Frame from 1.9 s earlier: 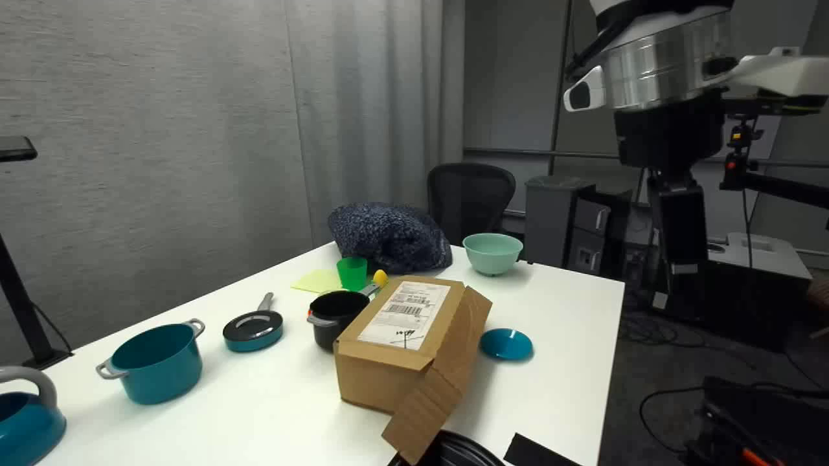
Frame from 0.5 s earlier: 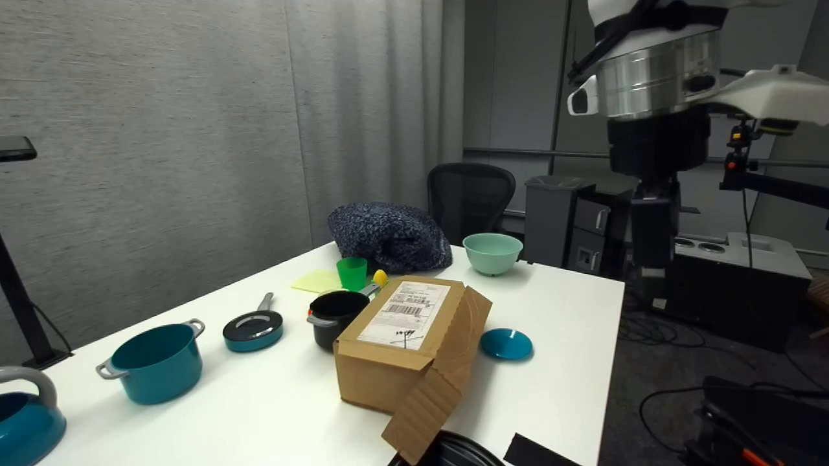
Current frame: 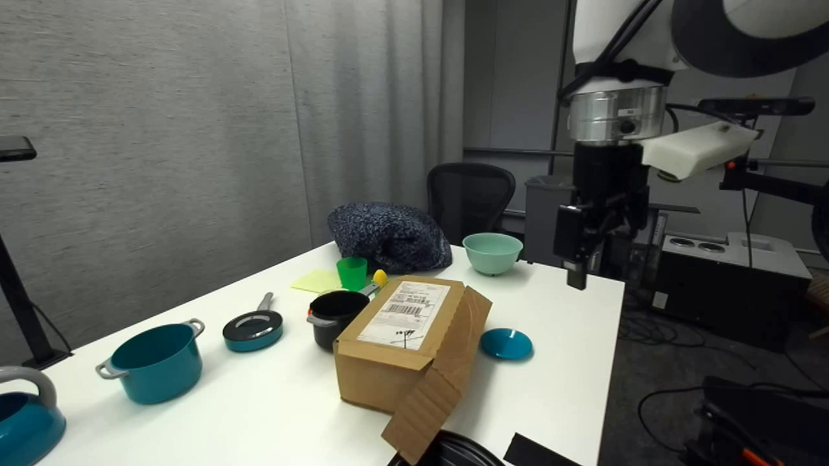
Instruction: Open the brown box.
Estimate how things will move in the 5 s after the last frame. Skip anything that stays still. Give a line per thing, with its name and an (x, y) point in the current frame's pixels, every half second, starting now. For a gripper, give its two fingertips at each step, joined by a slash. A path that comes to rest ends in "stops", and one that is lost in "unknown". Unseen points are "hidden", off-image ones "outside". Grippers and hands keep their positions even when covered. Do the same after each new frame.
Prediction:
gripper: (618, 264)/(578, 286) (597, 270)/(549, 285) (577, 260)/(530, 275) (576, 276)/(524, 283) (574, 305)/(522, 305) (550, 308)/(502, 310) (547, 307)/(499, 310) (552, 321)/(503, 324) (530, 384)/(496, 380) (510, 381)/(480, 375) (487, 374)/(473, 370)

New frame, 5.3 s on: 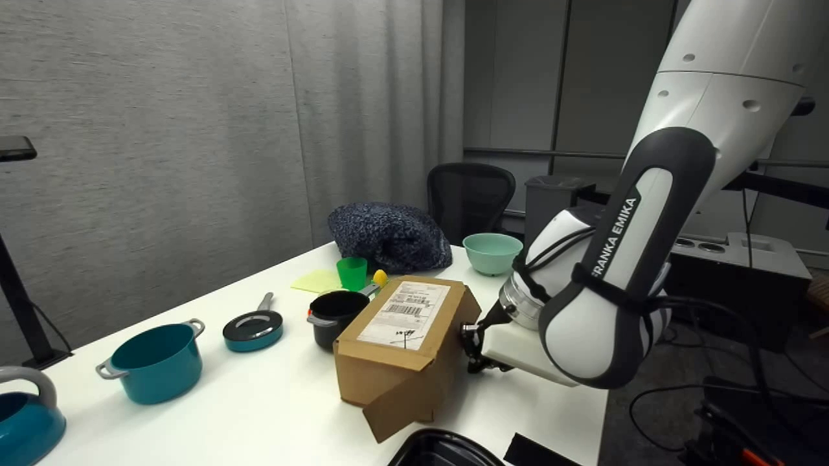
brown cardboard box: (405, 348) (405, 348) (399, 346) (390, 344) (389, 342) (389, 340) (389, 336) (389, 332) (390, 330) (388, 327) (383, 323)
gripper: (475, 372)/(472, 371) (473, 373)/(471, 372) (480, 353)/(477, 352) (450, 337)/(448, 336) (456, 330)/(454, 329) (456, 316)/(453, 315) (458, 295)/(455, 294) (448, 263)/(445, 261) (448, 265)/(446, 264) (444, 263)/(441, 262) (381, 223)/(379, 222)

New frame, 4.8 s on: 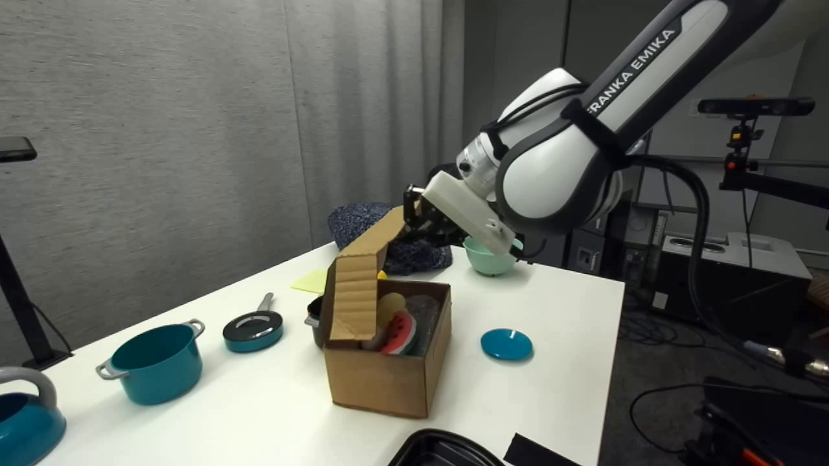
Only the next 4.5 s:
brown cardboard box: (385, 324) (379, 323) (373, 321) (366, 320) (361, 318) (355, 321) (344, 327) stops
gripper: (406, 242)/(404, 241) (373, 217)/(371, 215) (381, 227)/(379, 226) (350, 236)/(348, 234) (348, 251)/(346, 249) (340, 259)/(338, 258) (347, 286)/(345, 285) (347, 289)/(344, 288) (338, 230)/(336, 229) (351, 197)/(348, 196)

